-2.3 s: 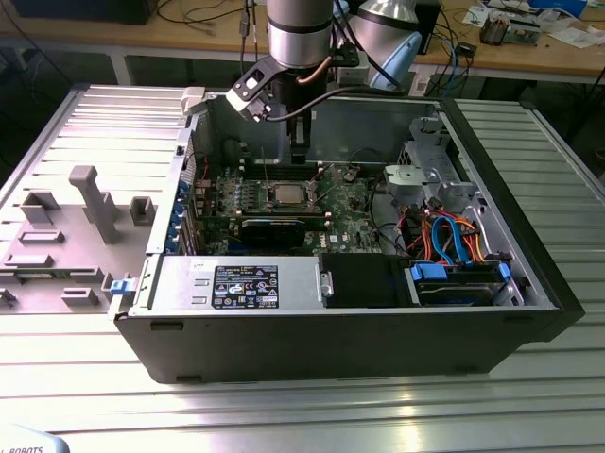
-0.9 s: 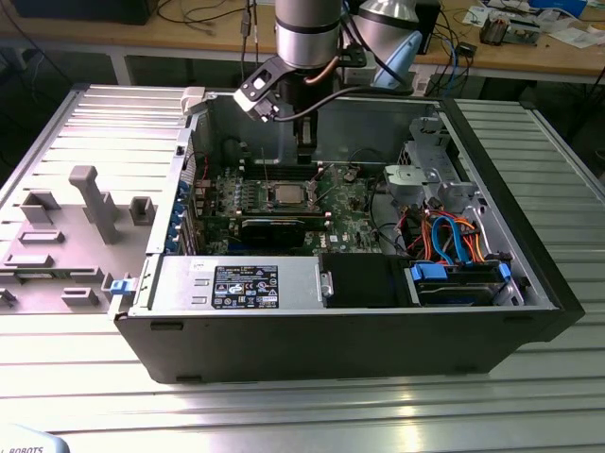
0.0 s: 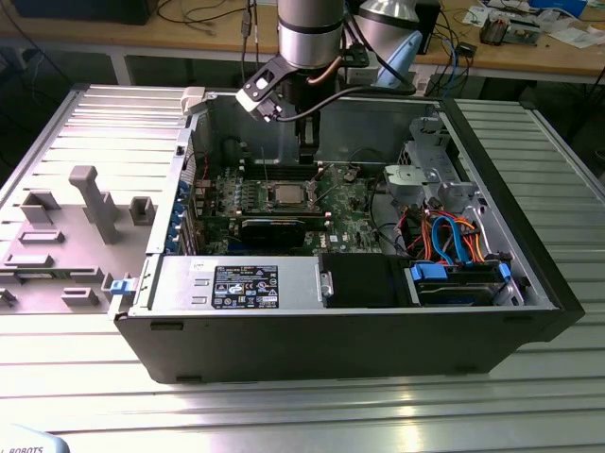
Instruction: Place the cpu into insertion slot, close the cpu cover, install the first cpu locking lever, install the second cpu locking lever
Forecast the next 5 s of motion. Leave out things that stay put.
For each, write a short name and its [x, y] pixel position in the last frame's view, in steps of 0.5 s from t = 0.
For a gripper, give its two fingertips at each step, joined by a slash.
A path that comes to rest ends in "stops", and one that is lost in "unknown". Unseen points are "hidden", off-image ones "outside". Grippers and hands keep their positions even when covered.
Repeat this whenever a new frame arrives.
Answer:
gripper: [304, 173]/[304, 173] [305, 173]/[305, 173] [307, 173]/[307, 173] [308, 174]/[308, 173] [310, 174]/[310, 173] [311, 174]/[311, 174] [313, 174]/[313, 174] [317, 174]/[317, 174] [319, 174]/[319, 174] stops

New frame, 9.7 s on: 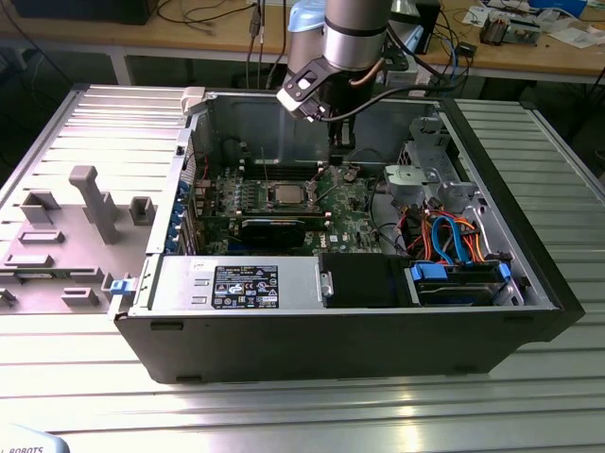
gripper: [333, 175]/[333, 174] [334, 175]/[334, 174] [334, 175]/[334, 174] [338, 175]/[338, 174] [342, 177]/[342, 177] [345, 181]/[345, 181] [344, 186]/[344, 186] stops

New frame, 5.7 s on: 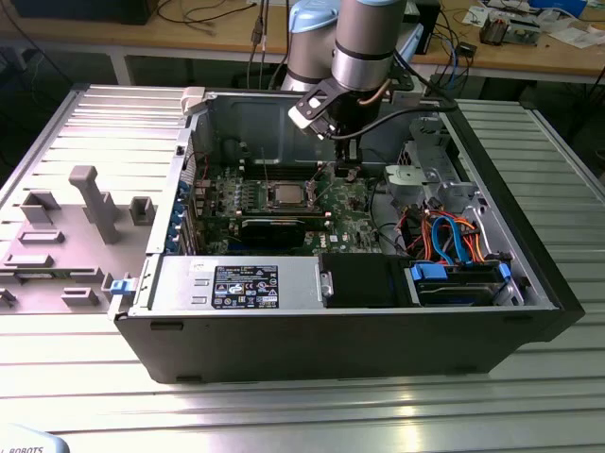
gripper: [340, 186]/[340, 186] [338, 186]/[338, 186] [336, 186]/[336, 186] [336, 186]/[336, 186] [335, 186]/[335, 186] [333, 186]/[333, 186] [332, 186]/[332, 186] stops

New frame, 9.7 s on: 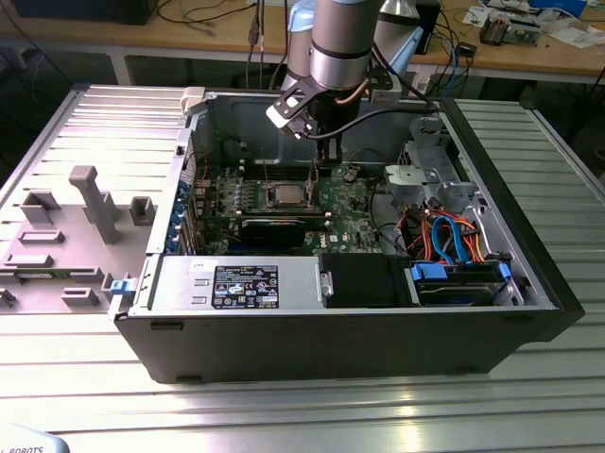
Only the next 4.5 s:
metal CPU socket cover: [311, 180] [304, 182] [298, 183] [289, 193] stops
gripper: [322, 186]/[322, 185] [321, 185]/[321, 185] [319, 185]/[319, 185] [317, 185]/[317, 185] [316, 185]/[316, 185] [310, 185]/[310, 185] [302, 186]/[302, 185] [295, 186]/[295, 185] stops

